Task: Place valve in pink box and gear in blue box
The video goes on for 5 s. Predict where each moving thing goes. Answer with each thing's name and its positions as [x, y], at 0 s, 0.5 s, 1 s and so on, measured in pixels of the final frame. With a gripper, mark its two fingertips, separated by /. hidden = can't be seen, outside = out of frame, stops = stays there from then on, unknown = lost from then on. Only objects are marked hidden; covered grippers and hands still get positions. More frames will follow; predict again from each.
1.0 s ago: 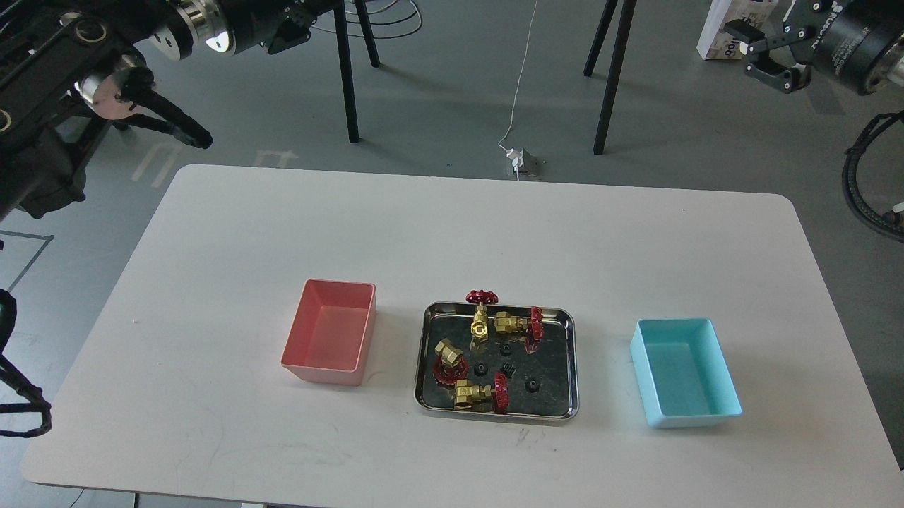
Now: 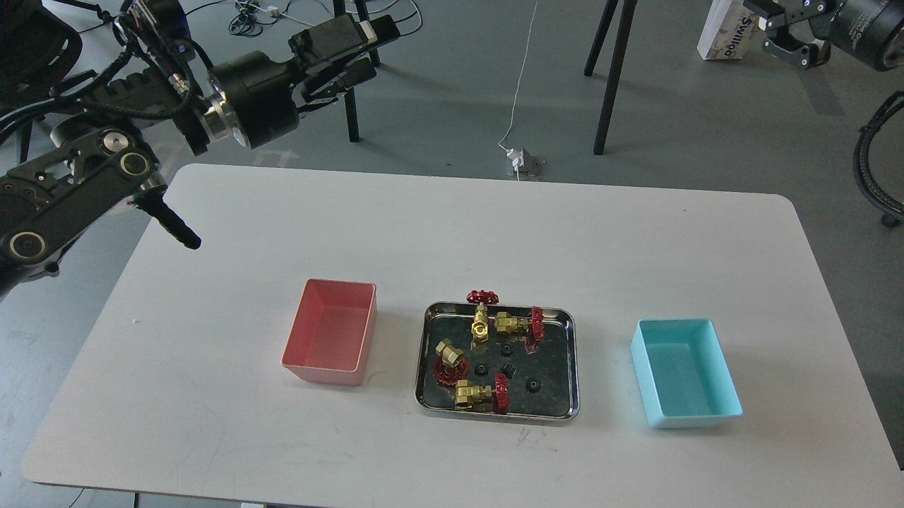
brass valve with red handwheel: [451, 364] [451, 364] [451, 364] [451, 363] [449, 361] [436, 328] [352, 292] [333, 313] [335, 334] [326, 335] [326, 335]
robot's left gripper: [396, 53]/[371, 82] [435, 271]/[398, 227] [459, 344]/[421, 310] [480, 366]/[442, 336] [458, 348]/[453, 344] [445, 301]/[441, 298] [360, 276]/[356, 274] [337, 300]/[311, 287] [335, 235]/[287, 235] outside outside
robot's right gripper: outside outside outside outside outside outside outside outside outside/[725, 6] [565, 247]/[610, 247] [524, 381]/[561, 347]

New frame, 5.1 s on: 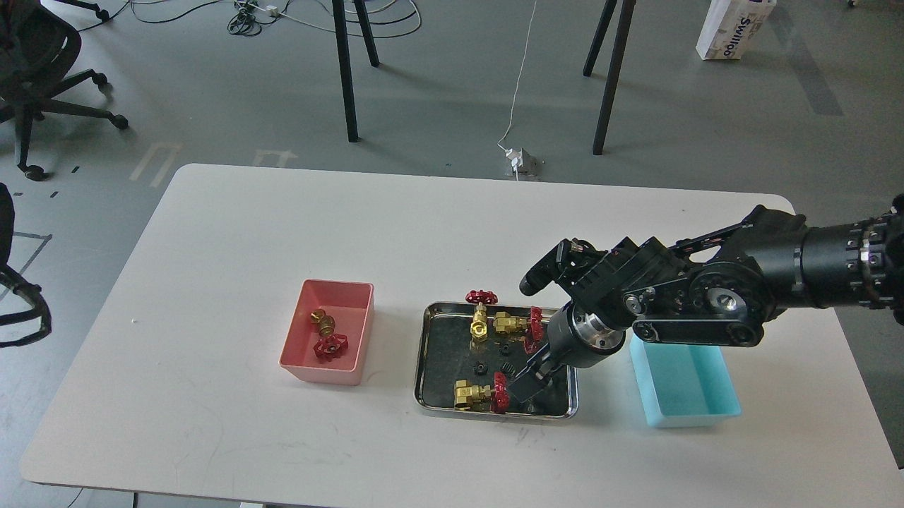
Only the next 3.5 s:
robot's right gripper: [515, 386]/[550, 351] [508, 407]/[533, 373] [526, 401]/[545, 372] [531, 388]/[543, 370] [537, 381]/[540, 377] [554, 344]/[557, 341] [683, 375]/[690, 372] [630, 337]/[675, 326]

